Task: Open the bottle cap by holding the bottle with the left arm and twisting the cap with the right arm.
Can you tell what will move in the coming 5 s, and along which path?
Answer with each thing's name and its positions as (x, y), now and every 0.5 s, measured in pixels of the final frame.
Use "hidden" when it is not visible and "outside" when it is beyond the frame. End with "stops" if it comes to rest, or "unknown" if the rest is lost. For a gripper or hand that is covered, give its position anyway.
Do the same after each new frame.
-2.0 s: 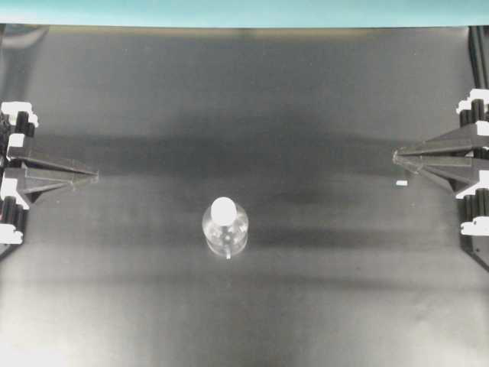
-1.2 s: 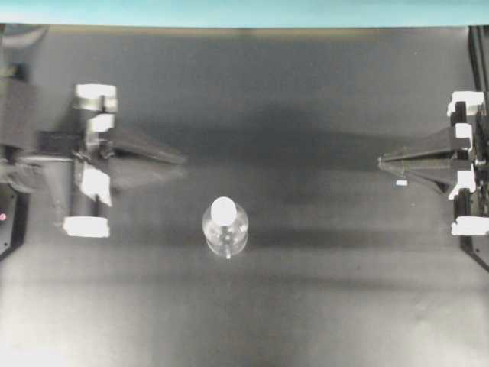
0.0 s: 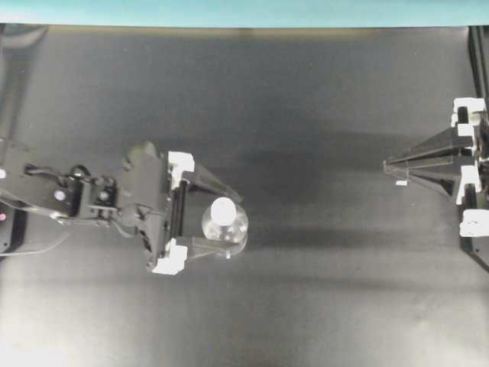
robot's left gripper: (235, 215) (241, 225) (241, 233) (235, 236) stops
robot's right gripper: (407, 165) (402, 168) (401, 170) (401, 171) (395, 185) (365, 200) (255, 200) (224, 208) (221, 197) (224, 210) (224, 211)

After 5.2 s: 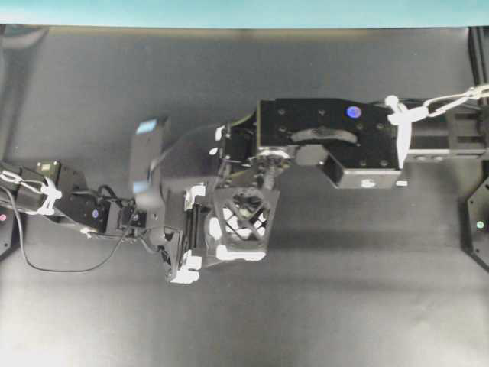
robot's right gripper: (230, 212) (235, 215) (235, 214) (229, 215) (212, 224) (229, 179) (220, 202) (225, 210) (221, 212) (223, 212) (228, 221)

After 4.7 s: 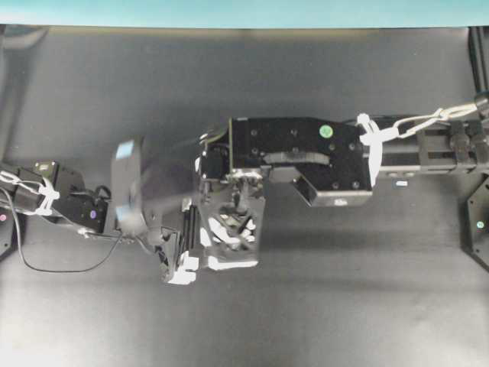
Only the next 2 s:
robot's right gripper: (223, 216) (230, 222) (240, 227) (235, 228) (227, 233)

